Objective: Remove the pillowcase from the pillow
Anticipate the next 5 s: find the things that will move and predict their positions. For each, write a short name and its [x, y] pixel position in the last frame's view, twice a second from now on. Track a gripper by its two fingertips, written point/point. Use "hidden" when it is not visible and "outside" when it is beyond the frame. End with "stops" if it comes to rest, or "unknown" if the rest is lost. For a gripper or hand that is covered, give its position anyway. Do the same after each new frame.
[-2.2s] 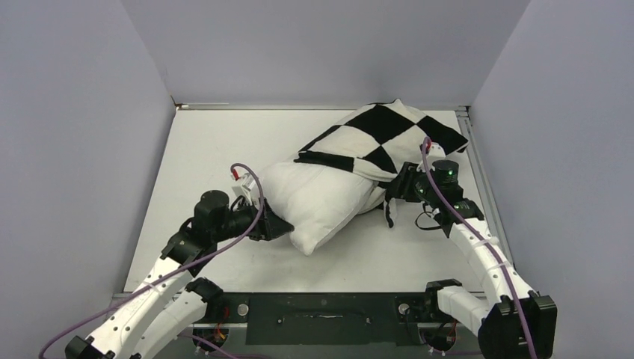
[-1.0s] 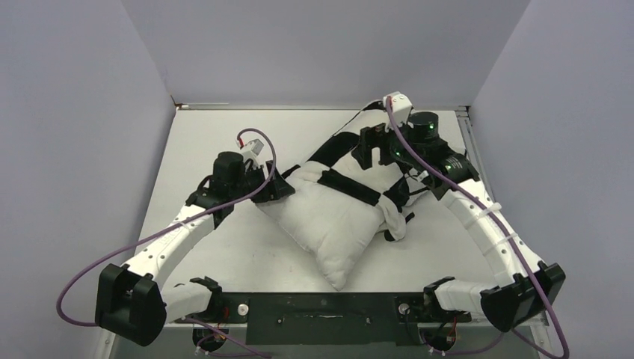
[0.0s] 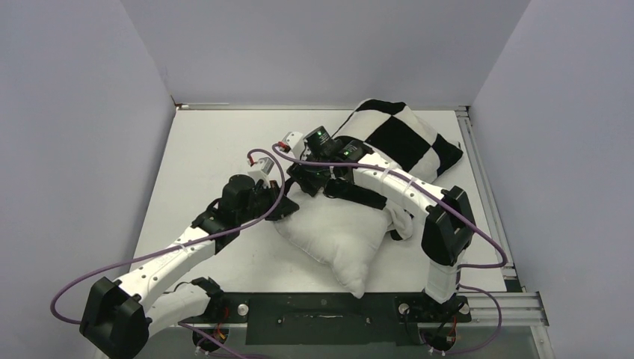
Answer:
white pillow: [361, 195] [357, 192] [339, 193] [329, 196] [328, 197] [328, 195] [327, 193] [328, 189] [328, 187] [329, 185] [324, 173]
black and white checkered pillowcase: [390, 159] [396, 157] [385, 176] [373, 179] [372, 181] [369, 173] [372, 167] [374, 164] [374, 163] [373, 162] [365, 137]
robot's left gripper: [297, 206]/[298, 206] [293, 188]/[294, 188] [270, 176]/[270, 176] [256, 183]/[261, 183] [259, 164]/[281, 170] [302, 195]/[326, 215] [302, 202]/[326, 220] [312, 199]/[313, 200] [315, 200]/[315, 200] [317, 191]/[318, 191] [294, 160]/[295, 161]
robot's right gripper: [305, 188]/[313, 176] [332, 146]/[332, 146] [360, 124]/[360, 124] [322, 137]/[324, 136] [316, 136]/[335, 128] [351, 166]/[377, 157] [362, 214]/[387, 206] [348, 231]/[369, 224] [338, 218]/[358, 211] [347, 204]/[348, 204] [386, 161]/[387, 160]

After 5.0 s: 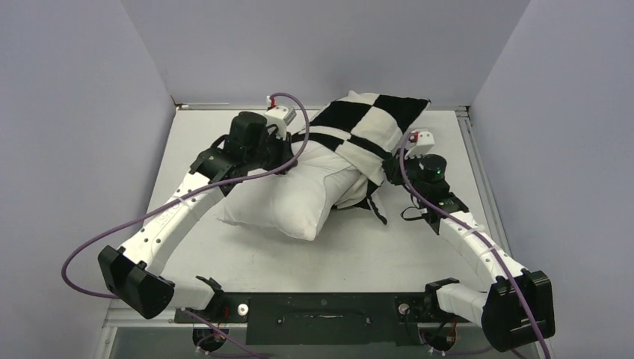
white pillow: [324, 173] [322, 176] [332, 202] [339, 215] [340, 216] [344, 221] [342, 223] [332, 223] [315, 211] [309, 207] [303, 203]
black and white checkered pillowcase: [365, 137] [374, 141] [370, 155] [368, 164] [367, 165] [370, 170] [376, 165] [382, 167] [382, 186] stops
robot's left gripper: [295, 161]/[295, 161] [283, 166]/[283, 166] [303, 210]/[311, 217] [271, 167]/[290, 170] [282, 200]/[297, 196] [310, 209]/[310, 209] [305, 208]/[305, 208] [296, 201]/[296, 201] [284, 176]/[284, 176] [264, 172]/[265, 172] [261, 148]/[282, 155]
robot's right gripper: [385, 161]/[387, 161] [397, 150]/[399, 150] [397, 176]/[407, 177] [400, 170]/[429, 168] [375, 153]/[402, 144] [316, 156]/[336, 138] [299, 179]/[313, 159] [312, 173]/[312, 172] [370, 127]/[371, 127] [360, 130]/[363, 129] [345, 128]/[364, 123]

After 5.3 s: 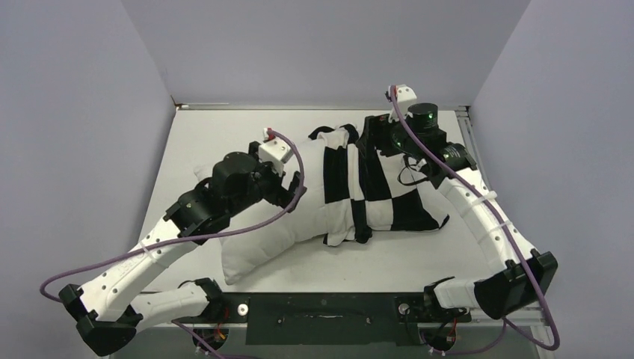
white pillow: [299, 201] [299, 201] [298, 201] [297, 198] [293, 196] [290, 198] [289, 207] [290, 219] [290, 225] [291, 225] [299, 231]
black and white checkered pillowcase: [376, 186] [372, 185] [369, 183] [371, 179] [362, 156] [361, 145] [361, 151] [359, 160] [358, 165] [360, 165] [372, 176]
robot's left gripper: [281, 169]/[306, 188] [301, 199]/[323, 221] [315, 206]/[315, 206] [314, 202]/[314, 202] [303, 186]/[304, 187] [291, 181]/[291, 182] [283, 194]/[283, 194] [291, 199]/[305, 208] [271, 162]/[291, 164] [293, 179]/[301, 178] [311, 183]/[312, 183]
robot's right gripper: [357, 143]/[382, 137] [369, 208]/[394, 201] [349, 239]/[372, 230] [343, 222]/[368, 217] [359, 193]/[360, 192] [394, 155]/[395, 155] [394, 159]/[398, 159] [398, 177]/[414, 178] [391, 167]/[419, 163] [362, 159]/[387, 152] [326, 136]/[348, 125]

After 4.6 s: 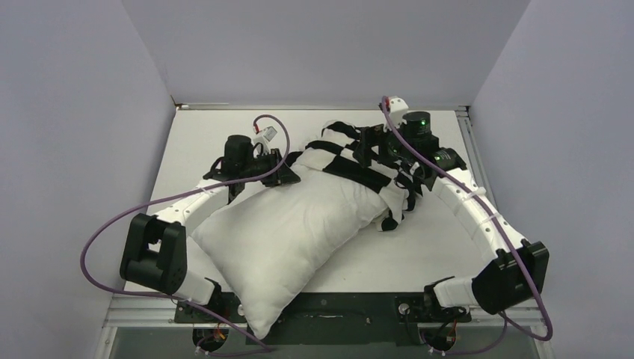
white pillow: [291, 225] [301, 232] [301, 238] [297, 222] [284, 210] [276, 205] [274, 205] [270, 204] [258, 199] [239, 191] [233, 189]
black and white checkered pillowcase: [361, 166] [375, 178] [380, 182] [389, 185] [388, 187] [386, 187] [386, 187] [385, 188] [386, 186] [407, 176] [424, 199]
robot's left gripper: [298, 179]/[300, 179] [314, 185]/[315, 185] [319, 191]/[319, 192] [312, 178]/[313, 178] [278, 169]/[278, 169] [275, 163]/[282, 165] [298, 163]/[320, 180] [306, 186]/[327, 205] [301, 177]/[301, 177] [266, 155]/[267, 155] [272, 159]/[273, 159]
robot's right gripper: [354, 154]/[378, 146] [321, 138]/[343, 126] [317, 161]/[336, 148] [355, 136]/[356, 135] [404, 127]/[405, 127] [373, 132]/[393, 132] [369, 165]/[394, 162] [367, 209]/[390, 206] [384, 206]/[388, 206] [434, 149]/[436, 149] [439, 153]/[442, 152]

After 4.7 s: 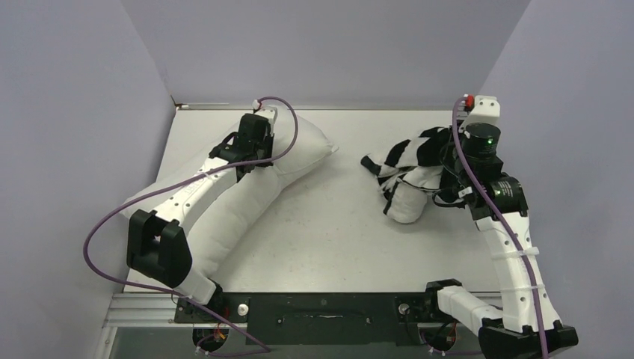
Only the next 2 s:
black and white checkered pillowcase: [417, 173] [428, 213] [414, 217] stops
robot's left gripper: [266, 156]/[267, 156] [271, 162]/[278, 163] [254, 167]/[278, 172] [220, 186]/[252, 191] [179, 211]/[211, 210]
robot's right gripper: [455, 142]/[456, 143] [412, 184]/[414, 183] [382, 199]/[404, 198] [427, 177]/[458, 182] [475, 199]/[508, 209]

